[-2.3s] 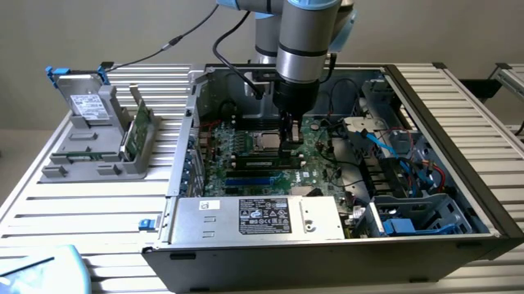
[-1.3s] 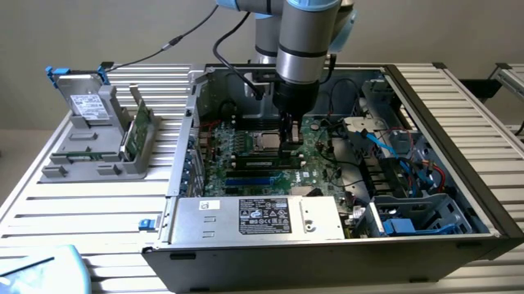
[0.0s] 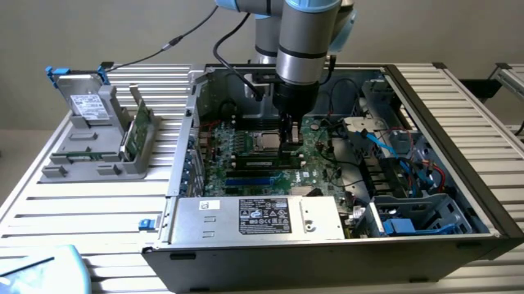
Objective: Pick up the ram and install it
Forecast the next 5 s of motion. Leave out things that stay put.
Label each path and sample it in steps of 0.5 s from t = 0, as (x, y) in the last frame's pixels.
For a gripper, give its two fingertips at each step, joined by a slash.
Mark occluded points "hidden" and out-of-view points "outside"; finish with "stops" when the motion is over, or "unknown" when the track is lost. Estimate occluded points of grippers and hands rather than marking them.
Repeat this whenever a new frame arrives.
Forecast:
gripper: (283, 157)/(283, 157) (283, 157)/(283, 157) (283, 158)/(283, 158) (283, 158)/(283, 158) (283, 158)/(283, 158) (283, 157)/(283, 157) (282, 156)/(282, 157) (278, 156)/(278, 156) (275, 156)/(275, 156) (272, 156)/(272, 156) (269, 156)/(269, 156)

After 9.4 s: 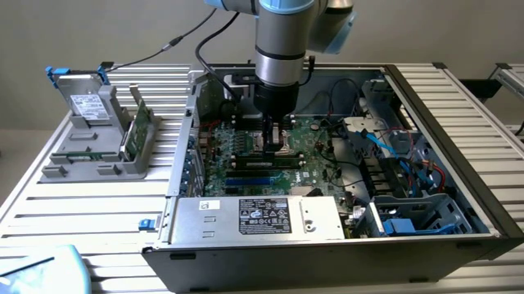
gripper: (268, 157)/(268, 157) (268, 157)/(268, 158) (268, 158)/(268, 158) (268, 158)/(268, 158) (268, 157)/(268, 157) (268, 155)/(268, 156) (268, 154)/(268, 154) (268, 152)/(268, 153) (269, 150)/(269, 150) (270, 147)/(270, 147) (272, 146)/(272, 146)

